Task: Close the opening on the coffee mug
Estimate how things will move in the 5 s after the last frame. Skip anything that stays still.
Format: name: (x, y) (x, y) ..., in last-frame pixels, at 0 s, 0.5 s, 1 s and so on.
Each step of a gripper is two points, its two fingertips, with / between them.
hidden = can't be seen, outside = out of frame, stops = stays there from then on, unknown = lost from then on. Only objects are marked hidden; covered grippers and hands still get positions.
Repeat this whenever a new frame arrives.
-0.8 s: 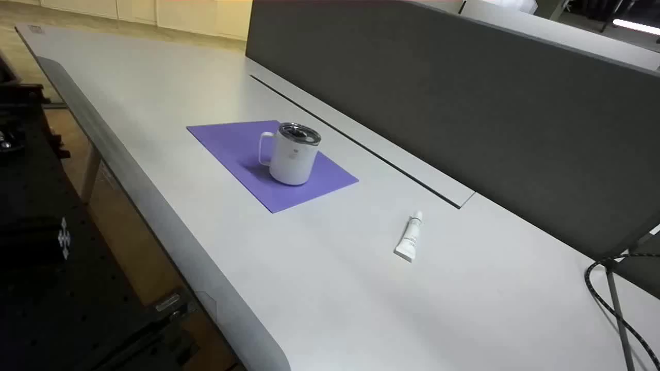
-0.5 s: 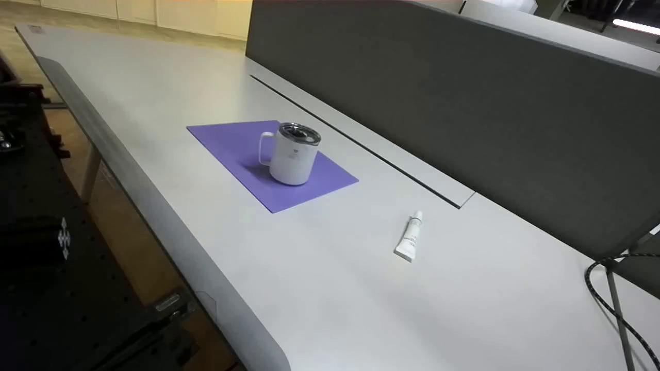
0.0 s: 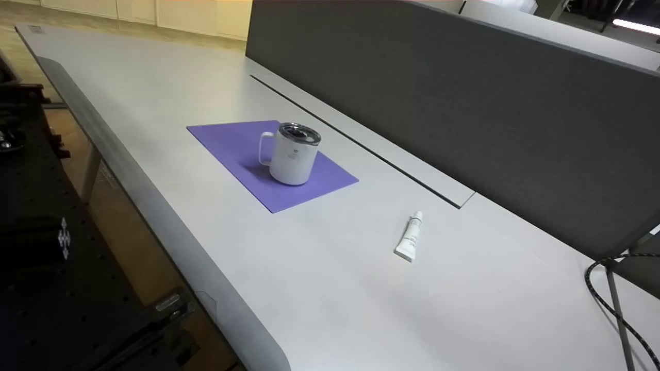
black two-finger gripper: outside (315, 1)/(343, 3) (309, 45)/(323, 46) (306, 78)/(310, 79) (311, 93)/(315, 94) (313, 118)/(317, 120) (307, 131)/(311, 132) (302, 134)/(306, 135) (299, 132)/(303, 133) (301, 130)/(305, 131) (311, 106)/(318, 108)

